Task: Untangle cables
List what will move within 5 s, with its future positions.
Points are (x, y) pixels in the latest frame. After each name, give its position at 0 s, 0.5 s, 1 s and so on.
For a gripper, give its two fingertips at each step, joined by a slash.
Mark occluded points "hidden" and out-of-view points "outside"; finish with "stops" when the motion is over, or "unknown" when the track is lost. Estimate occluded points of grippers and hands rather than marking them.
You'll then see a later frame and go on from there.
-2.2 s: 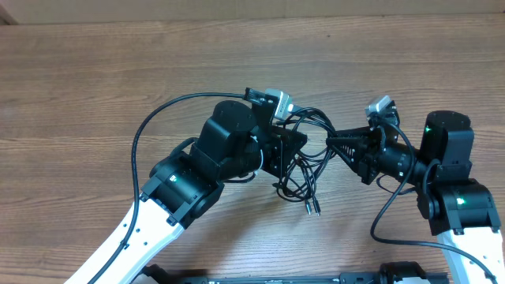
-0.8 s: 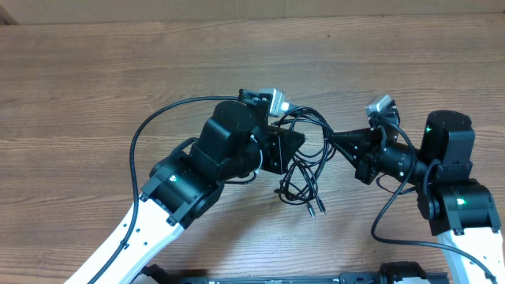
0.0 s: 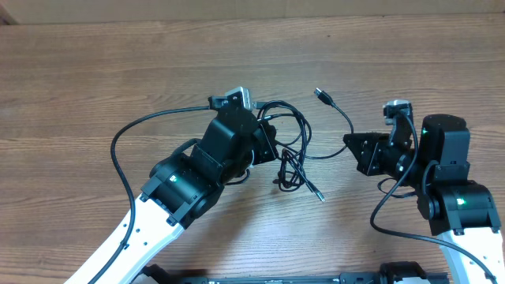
tangled black cables: (297, 143) (289, 144) (310, 151) (310, 153) (308, 153) (311, 154) (314, 154) (316, 155) (319, 155) (320, 155) (315, 158)
robot's left gripper: (271, 129)/(272, 129) (282, 130)/(282, 130) (301, 135)/(301, 135) (304, 137)/(304, 137) (284, 139)/(284, 139) (276, 137)/(276, 137) (307, 139)/(307, 139) (310, 145)/(311, 145) (296, 136)/(296, 136) (317, 150)/(317, 150) (296, 135)/(296, 135)
robot's right gripper: (347, 138)/(347, 138) (331, 141)/(349, 136) (328, 139)/(336, 133) (332, 136)/(332, 136) (337, 131)/(337, 131) (337, 134)/(353, 131) (327, 140)/(342, 130) (331, 134)/(334, 131) (326, 140)/(337, 130) (329, 135)/(334, 130) (329, 138)/(329, 138)

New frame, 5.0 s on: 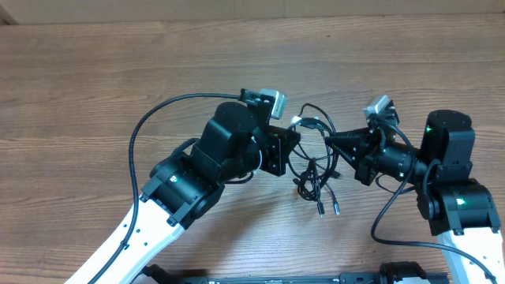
tangled black cables: (316, 158) (301, 155) (302, 152) (309, 151) (308, 152) (308, 153) (312, 155) (316, 155) (311, 156) (307, 154) (304, 150)
robot's left gripper: (297, 135)/(297, 135) (276, 120)/(280, 120) (295, 122)/(295, 122) (296, 126)/(296, 126) (302, 131)/(302, 131) (304, 130)/(304, 130) (307, 132)/(307, 132) (317, 130)/(317, 130) (208, 89)/(255, 91) (242, 118)/(287, 135) (262, 136)/(299, 167)
robot's right gripper: (329, 138)/(329, 138) (327, 143)/(327, 143) (316, 158)/(338, 131) (316, 157)/(340, 132) (313, 158)/(325, 141) (315, 152)/(320, 145) (315, 153)/(320, 144) (318, 148)/(318, 148) (318, 152)/(318, 152) (325, 139)/(325, 139) (319, 137)/(319, 137)

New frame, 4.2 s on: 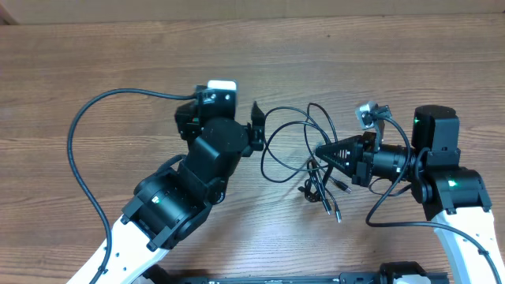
tangled black cables: (308, 156) (305, 152) (303, 148) (303, 146) (312, 142) (324, 136) (315, 128) (308, 131) (308, 138) (294, 152) (276, 148)
robot's left gripper: (204, 101)/(254, 106) (266, 135)/(303, 166) (246, 128)/(286, 152) (191, 113)/(234, 117) (242, 132)/(273, 153) (262, 140)/(290, 177) (272, 141)/(296, 184) (284, 127)/(307, 171) (300, 148)/(300, 148) (288, 146)/(288, 147) (255, 124)/(255, 124)
robot's right gripper: (318, 151)/(318, 151) (324, 136)/(324, 136) (316, 139)/(316, 139) (315, 142)/(315, 142) (326, 122)/(326, 122) (338, 112)/(338, 112) (336, 92)/(336, 92) (328, 97)/(328, 97) (328, 97)/(328, 97) (335, 100)/(336, 117) (323, 116)/(331, 120)

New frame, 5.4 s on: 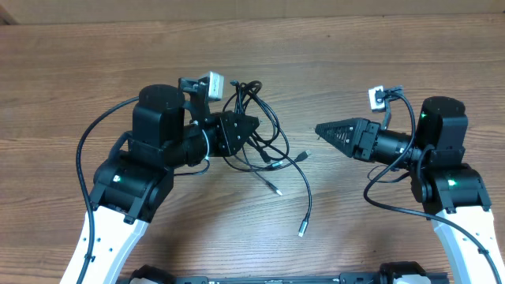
tangled black cables: (262, 140) (271, 145) (282, 153) (295, 153) (298, 152) (297, 147) (302, 147) (306, 147) (314, 154) (324, 156) (316, 149)
robot's left gripper: (256, 121)/(256, 121) (267, 140)/(267, 140) (273, 149)/(273, 149) (282, 154)/(282, 154) (281, 147)/(281, 147) (286, 145)/(286, 145) (287, 138)/(287, 138) (305, 147)/(305, 148) (317, 159)/(317, 159) (327, 155)/(327, 155) (315, 139)/(315, 140)
robot's right gripper: (318, 130)/(324, 131) (316, 135)/(322, 134) (314, 140)/(319, 136) (315, 156)/(314, 144) (315, 151)/(314, 147) (315, 153)/(314, 146) (314, 153)/(314, 146) (314, 152)/(314, 145) (314, 147)/(315, 141) (318, 151)/(325, 150) (319, 152)/(333, 153)

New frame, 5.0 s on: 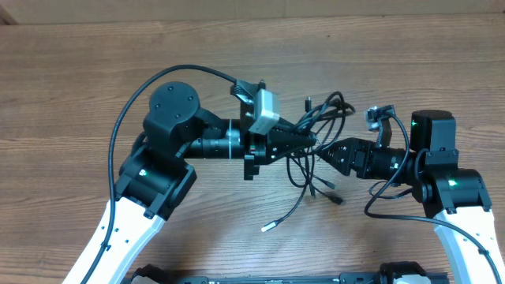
tangled black cables: (316, 149) (289, 156) (276, 167) (282, 181) (286, 185) (290, 189) (289, 184) (286, 177) (285, 173) stops
robot's left gripper: (315, 139)/(315, 140) (284, 130)/(284, 131) (281, 156)/(281, 157) (287, 170)/(287, 170) (289, 176)/(289, 176) (296, 178)/(296, 178) (293, 162)/(297, 173) (265, 132)/(281, 161) (255, 136)/(265, 148) (258, 140)/(262, 146) (266, 145)/(267, 146)
robot's right gripper: (319, 152)/(333, 153) (315, 146)/(331, 144) (312, 151)/(326, 129) (312, 160)/(320, 119) (313, 157)/(317, 128) (314, 159)/(314, 144) (314, 162)/(314, 162) (314, 153)/(314, 153) (315, 145)/(315, 145) stops

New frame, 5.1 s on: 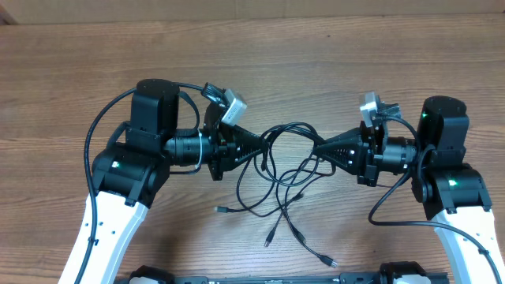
tangled black cables: (284, 174) (284, 174) (278, 171) (275, 169) (276, 170) (281, 172) (283, 170) (276, 164) (266, 159) (267, 156) (269, 152)
robot's left gripper: (267, 145)/(267, 146) (267, 146)/(268, 146) (264, 143)/(264, 143) (261, 140)/(261, 140) (276, 145)/(276, 145) (293, 150)/(293, 150) (293, 150)/(293, 150) (255, 140)/(255, 140) (227, 136)/(227, 136) (216, 145)/(217, 145) (220, 146)/(221, 147)
robot's right gripper: (314, 149)/(314, 149) (314, 156)/(315, 142) (313, 167)/(315, 134) (313, 158)/(313, 145) (300, 159)/(303, 152) (300, 148)/(306, 144) (309, 144)/(309, 144) (310, 146)/(310, 146) (305, 127)/(305, 127) (307, 107)/(307, 107) (313, 95)/(313, 95)

